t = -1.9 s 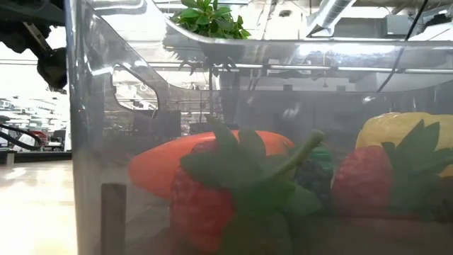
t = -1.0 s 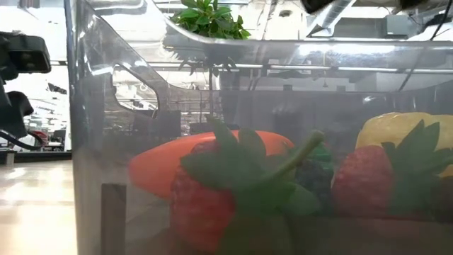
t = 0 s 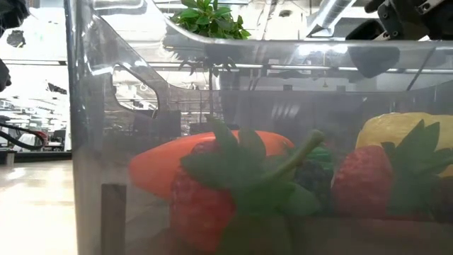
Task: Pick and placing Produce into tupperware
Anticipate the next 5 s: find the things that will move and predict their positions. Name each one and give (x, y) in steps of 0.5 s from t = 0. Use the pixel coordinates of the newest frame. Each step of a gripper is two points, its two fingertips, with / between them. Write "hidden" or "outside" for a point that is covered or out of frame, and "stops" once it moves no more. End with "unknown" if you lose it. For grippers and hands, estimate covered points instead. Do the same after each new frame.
red toy strawberry: hidden hidden hidden hidden (15, 110) (49, 76) (105, 20) (165, 8) hidden hidden hidden
left gripper: outside outside outside outside (14, 99)/(42, 106) (45, 69)/(71, 76) (96, 19)/(120, 24) (151, 10)/(184, 13) (164, 12)/(202, 26) outside outside

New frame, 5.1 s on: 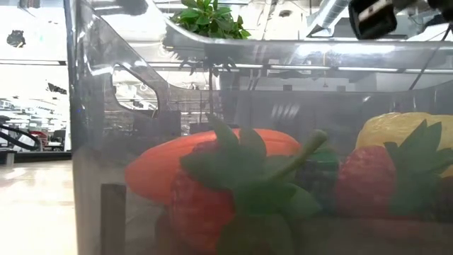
left gripper: outside (106, 11)/(125, 20) (98, 16)/(116, 27) (96, 23)/(112, 33) (98, 28)/(113, 37) (98, 31)/(113, 40) (95, 32)/(112, 41) (75, 26)/(99, 37) (78, 37)/(101, 46) (103, 60)/(116, 66) (114, 70)/(123, 74)
right gripper: outside outside outside (401, 13)/(421, 4) (390, 20)/(406, 10) (380, 32)/(393, 26) (360, 62)/(368, 61) (349, 77)/(354, 79) (346, 76)/(352, 78) (341, 75)/(348, 78) (339, 75)/(347, 78)

